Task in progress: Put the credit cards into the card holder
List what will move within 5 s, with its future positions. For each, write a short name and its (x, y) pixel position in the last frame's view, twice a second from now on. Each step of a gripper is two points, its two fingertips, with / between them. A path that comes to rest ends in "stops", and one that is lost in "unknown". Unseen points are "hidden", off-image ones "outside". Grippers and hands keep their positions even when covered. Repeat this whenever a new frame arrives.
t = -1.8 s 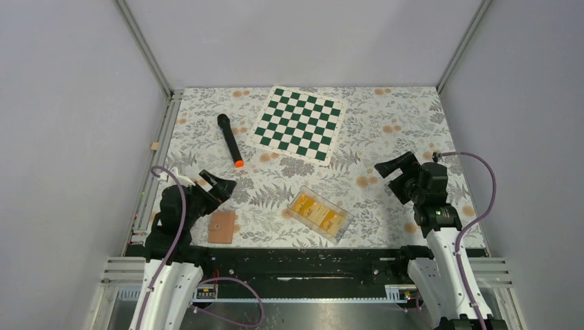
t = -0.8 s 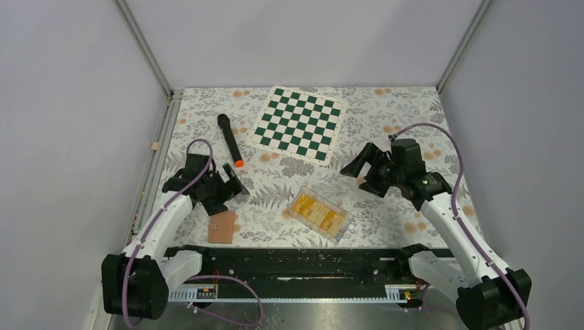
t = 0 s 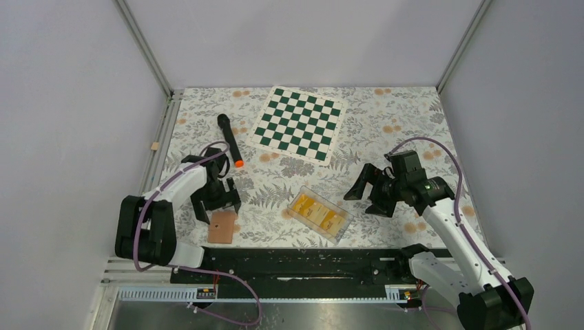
brown leather card holder: (222, 227) (229, 227) (249, 219) stops
clear box with yellow cards: (319, 214) (319, 214) (319, 214) (319, 214) (319, 214) (321, 212) (329, 201) (329, 196) (328, 196) (322, 198) (317, 178)
robot's left gripper: (209, 222)/(235, 213) (220, 224)/(240, 220) (244, 213)/(261, 207) (238, 218)/(262, 210) (239, 226)/(259, 213) (239, 220)/(256, 206) stops
robot's right gripper: (345, 198)/(365, 210) (341, 201)/(361, 213) (339, 193)/(358, 204) (334, 198)/(355, 208) (303, 219)/(321, 219) (299, 234)/(314, 228) (320, 215)/(337, 209) (344, 188)/(363, 185) (356, 202)/(364, 202) (354, 197)/(354, 197) (348, 176)/(348, 176)

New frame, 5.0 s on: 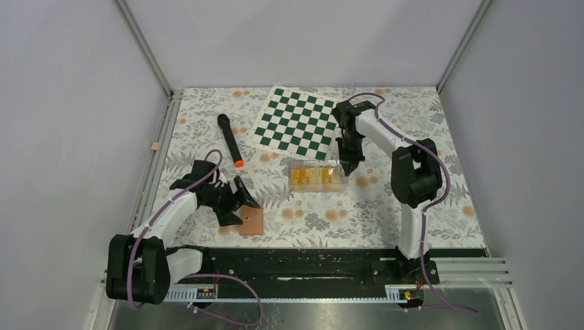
brown leather card holder: (251, 219) (251, 219) (251, 219) (271, 215) (285, 213) (284, 209) (283, 205) (285, 204) (285, 204) (292, 204) (299, 204)
robot's left gripper: (243, 221)/(259, 206) (238, 222)/(256, 208) (237, 226)/(256, 215) (260, 222)/(273, 216) (275, 222)/(276, 222) (274, 218)/(274, 218) (273, 217)/(274, 217) (275, 216)/(276, 215) (276, 216)/(276, 216) (263, 206)/(276, 204) (279, 206)/(295, 205)
robot's right gripper: (347, 175)/(347, 175) (340, 174)/(360, 174) (304, 218)/(320, 220) (292, 214)/(305, 221) (289, 212)/(299, 218) (293, 213)/(307, 219) (289, 211)/(302, 216) (292, 211)/(303, 214) (292, 214)/(292, 214) (302, 214)/(302, 214) (305, 215)/(305, 215)

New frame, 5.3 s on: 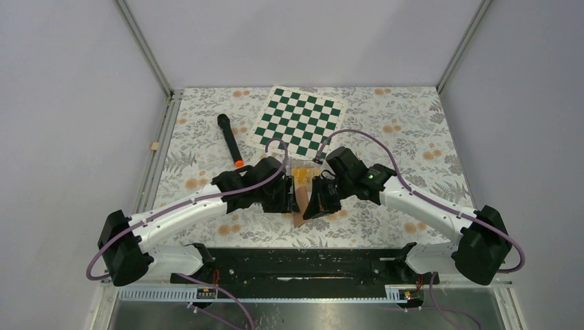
brown leather card holder: (301, 206) (300, 208) (300, 208) (300, 209) (300, 208) (298, 206) (290, 206) (277, 210) (286, 219) (291, 232) (289, 229)
robot's left gripper: (286, 210)/(298, 210) (292, 208)/(297, 208) (286, 216)/(289, 216) (276, 221)/(286, 219) (282, 215)/(292, 212) (285, 216)/(291, 214) (284, 215)/(285, 215) (274, 200)/(275, 200) (273, 203)/(274, 203) (280, 218)/(280, 219) (280, 220)/(280, 220)
robot's right gripper: (305, 217)/(305, 217) (305, 219)/(305, 219) (305, 219)/(305, 219) (306, 219)/(306, 219) (306, 219)/(306, 219) (303, 216)/(303, 216) (300, 216)/(306, 217) (297, 209)/(319, 208) (305, 207)/(320, 193) (293, 210)/(298, 191) (281, 209)/(279, 195)

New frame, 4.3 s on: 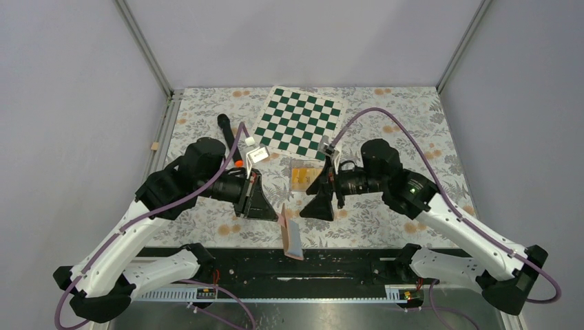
brown leather card holder: (291, 232) (290, 230) (289, 228) (287, 225) (287, 224) (289, 217) (305, 208) (308, 214) stops
robot's left gripper: (278, 216)/(279, 217) (280, 221)/(280, 221) (278, 217)/(279, 218) (279, 207)/(280, 208) (287, 197)/(288, 197) (289, 193)/(290, 194) (259, 186)/(277, 187) (264, 209)/(279, 207) (277, 210)/(288, 209) (279, 210)/(287, 211) (281, 206)/(290, 206)
robot's right gripper: (300, 213)/(306, 192) (282, 206)/(282, 190) (285, 217)/(282, 206) (292, 226)/(290, 215) (292, 227)/(298, 212) (294, 209)/(294, 209) (318, 192)/(318, 192) (315, 202)/(315, 202) (310, 202)/(310, 202) stops

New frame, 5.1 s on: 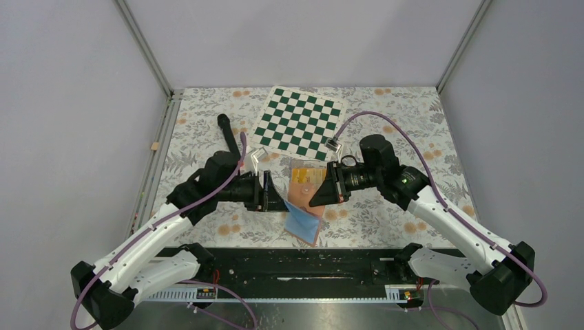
robot's left gripper: (280, 207)/(290, 208) (270, 211)/(282, 212) (268, 209)/(281, 210) (273, 214)/(285, 216) (274, 211)/(287, 213) (275, 216)/(287, 218) (276, 213)/(287, 216) (271, 207)/(284, 209) (275, 209)/(288, 210) (278, 212)/(289, 214) (281, 211)/(291, 212)

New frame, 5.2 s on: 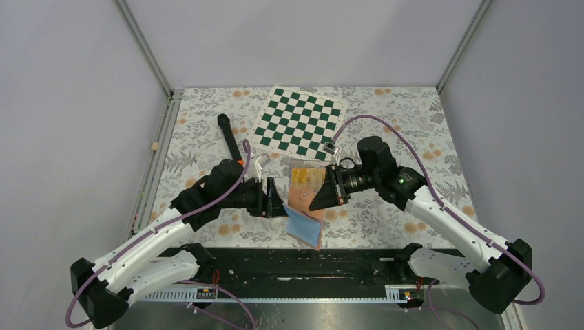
brown leather card holder: (305, 217) (304, 216) (299, 216) (296, 209) (293, 212) (290, 217) (289, 223) (289, 226) (295, 216) (297, 207) (297, 206)
robot's left gripper: (281, 211)/(291, 212) (281, 207)/(291, 209) (287, 202)/(295, 205) (292, 204)/(293, 205) (287, 207)/(288, 207) (286, 217)/(287, 217) (287, 220)/(288, 220) (288, 222)/(289, 222) (285, 228)/(288, 228) stops
robot's right gripper: (310, 207)/(310, 207) (308, 206)/(308, 206) (304, 203)/(304, 203) (300, 195)/(300, 195) (307, 191)/(315, 196) (309, 218)/(324, 213) (304, 220)/(316, 210) (300, 224)/(302, 221) (306, 209)/(306, 209) (312, 204)/(312, 204) (310, 206)/(324, 206)

